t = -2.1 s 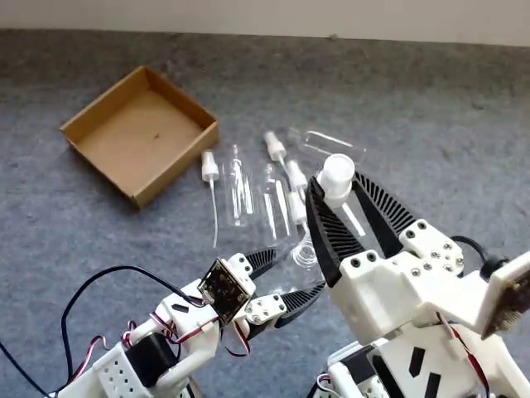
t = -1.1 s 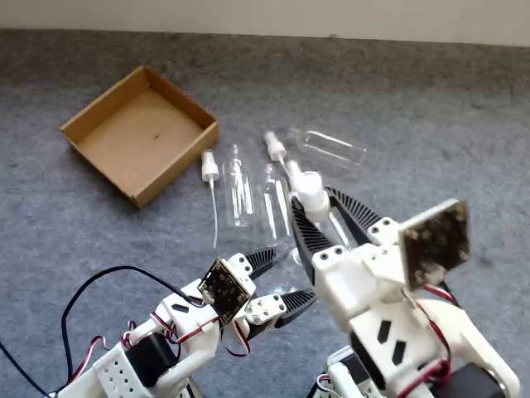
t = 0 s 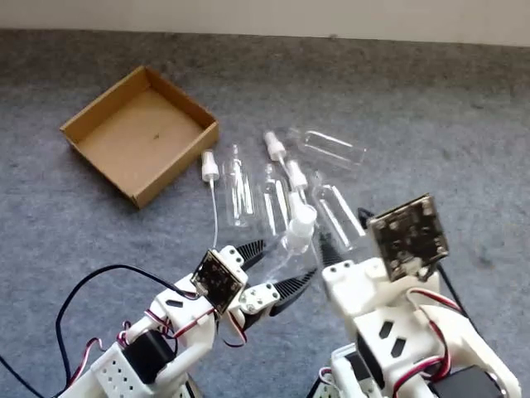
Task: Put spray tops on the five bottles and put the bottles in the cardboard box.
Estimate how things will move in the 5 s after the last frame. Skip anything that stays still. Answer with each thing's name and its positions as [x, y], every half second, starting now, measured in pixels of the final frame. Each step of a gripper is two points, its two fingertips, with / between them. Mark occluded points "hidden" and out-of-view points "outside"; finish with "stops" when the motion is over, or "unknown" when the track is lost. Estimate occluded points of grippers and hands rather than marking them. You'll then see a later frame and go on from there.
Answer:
white spray top: [296, 235] [255, 194] [234, 182] [208, 161] [202, 133] [207, 124] [215, 139] [222, 154] [219, 163] [197, 156] [151, 116]
clear plastic bottle: [283, 261] [256, 221] [232, 205] [208, 183] [210, 166] [218, 163] [228, 172] [235, 183] [234, 186] [213, 178] [166, 142]
left gripper: [265, 240]/[318, 268] [229, 202]/[290, 216] [202, 182]/[266, 192] [181, 158]/[246, 164] [185, 145]/[246, 148] [194, 151]/[255, 145] [203, 158]/[264, 153] [214, 165]/[271, 163] [211, 170]/[270, 167] [189, 167]/[244, 163] [144, 129]/[196, 123]
right gripper: [320, 232]/[359, 209] [320, 234]/[335, 223] [305, 246]/[312, 240] [265, 262]/[270, 255] [236, 246]/[242, 241] [228, 228]/[234, 225] [224, 230]/[231, 225] [241, 221]/[248, 217] [263, 207]/[268, 205] [270, 202]/[275, 200] [268, 203]/[273, 201]

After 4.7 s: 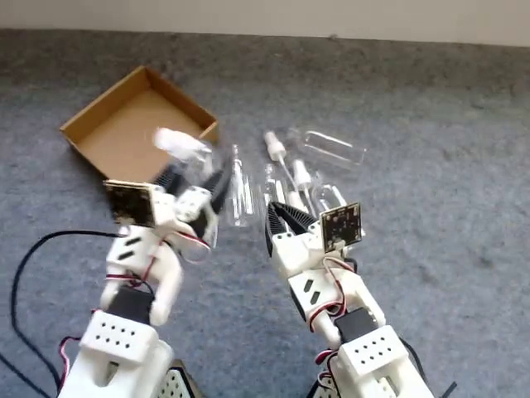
white spray top: [185, 149] [129, 94] [137, 66] [133, 58] [127, 56] [127, 55] [126, 55] [127, 54] [129, 54] stops
clear plastic bottle: [201, 172] [142, 121] [147, 97] [143, 90] [138, 86] [137, 84] [136, 84] [137, 84] [137, 84] [139, 85] [142, 85]
left gripper: [176, 163]/[229, 160] [122, 106]/[173, 99] [127, 89]/[172, 85] [122, 81]/[164, 76] [117, 76]/[157, 71] [117, 72]/[156, 67] [115, 72]/[155, 67] [115, 72]/[154, 68] [117, 71]/[154, 69] [118, 74]/[156, 70] [117, 91]/[164, 90]

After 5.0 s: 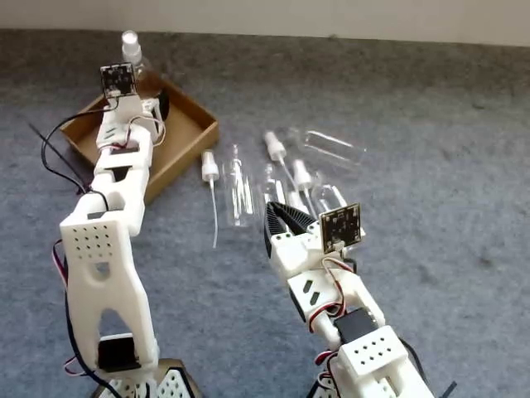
left gripper: [117, 91]/[164, 90] [116, 98]/[168, 97] [115, 104]/[171, 105] [139, 130]/[198, 134] [184, 161]/[244, 169] [218, 163]/[271, 172] [218, 169]/[266, 177] [218, 177]/[263, 186] [221, 178]/[253, 186] [223, 179]/[252, 189] [225, 180]/[251, 191]
right gripper: [267, 203]/[272, 201] [267, 203]/[272, 201] [267, 203]/[272, 201] [292, 196]/[297, 195] [328, 187]/[334, 186] [322, 187]/[327, 186] stops

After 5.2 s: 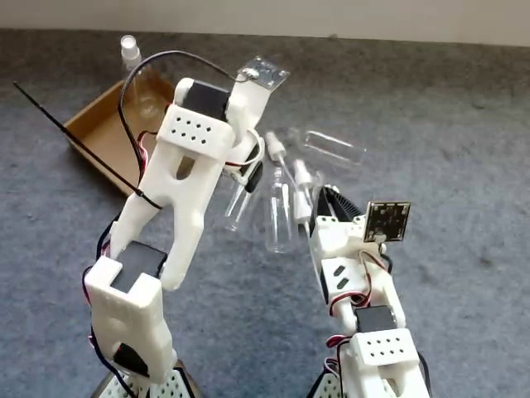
clear plastic bottle: [243, 194] [242, 195] [241, 194] [232, 185] [229, 193] [223, 182] [189, 250] [184, 260] [179, 271] [176, 278] [176, 277]
left gripper: [225, 180]/[251, 192] [224, 176]/[275, 195] [220, 178]/[266, 194] [219, 182]/[259, 197] [219, 184]/[250, 197] [219, 169]/[252, 184] [187, 234]/[213, 260] [181, 245]/[205, 272] [175, 257]/[198, 284] [171, 265]/[192, 292] [171, 267]/[191, 295]

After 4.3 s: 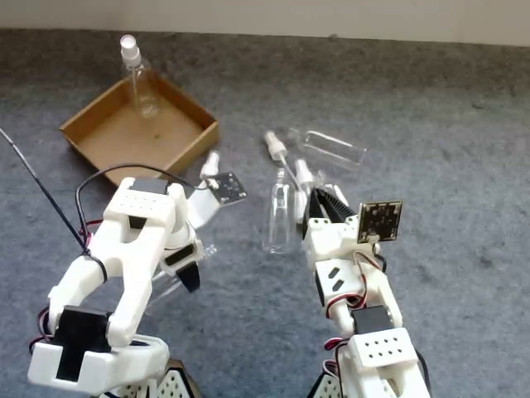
clear plastic bottle: [176, 278] [176, 277] [176, 276] [178, 259] [194, 235] [210, 215] [206, 215] [196, 225] [198, 213] [200, 200] [201, 201]
left gripper: [171, 264]/[193, 291] [171, 266]/[191, 294] [170, 268]/[190, 297] [172, 254]/[193, 281] [189, 231]/[212, 257] [209, 205]/[233, 231] [204, 199]/[235, 225] [189, 209]/[226, 232] [188, 199]/[227, 217] [187, 190]/[228, 203] [188, 192]/[229, 204]
right gripper: [313, 188]/[318, 187] [313, 188]/[318, 187] [313, 188]/[318, 187] [313, 188]/[318, 187] [313, 188]/[318, 187] [313, 188]/[318, 187] [313, 188]/[318, 187] [315, 188]/[321, 187] [324, 186]/[336, 184] [333, 185]/[352, 182] [326, 176]/[352, 172]

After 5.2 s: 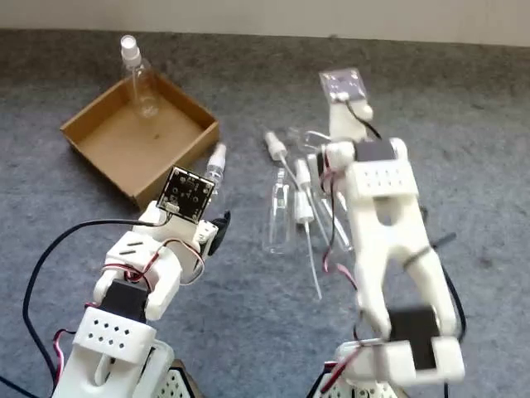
clear plastic bottle: [201, 206] [201, 206] [201, 212] [201, 213] [201, 213] [226, 229] [242, 239] [253, 244] [272, 250] [277, 250] [278, 246]
white spray top: [310, 191] [310, 191] [311, 192] hidden hidden hidden hidden [376, 94] [376, 145] [370, 148] [356, 156]
left gripper: [188, 198]/[229, 211] [188, 198]/[229, 211] [188, 203]/[229, 217] [188, 204]/[229, 218] [188, 204]/[229, 218] [214, 216]/[251, 237] [231, 222]/[267, 246] [243, 225]/[279, 250] [256, 230]/[299, 258] [261, 230]/[306, 258] [258, 231]/[307, 255]
right gripper: [319, 170]/[348, 166] [296, 166]/[324, 162] [297, 173]/[322, 169] [299, 180]/[319, 177] [301, 180]/[316, 178] [309, 121]/[324, 118] [333, 88]/[353, 85] [361, 70]/[388, 66] [360, 115]/[396, 114] [360, 120]/[393, 124] [349, 132]/[382, 135]

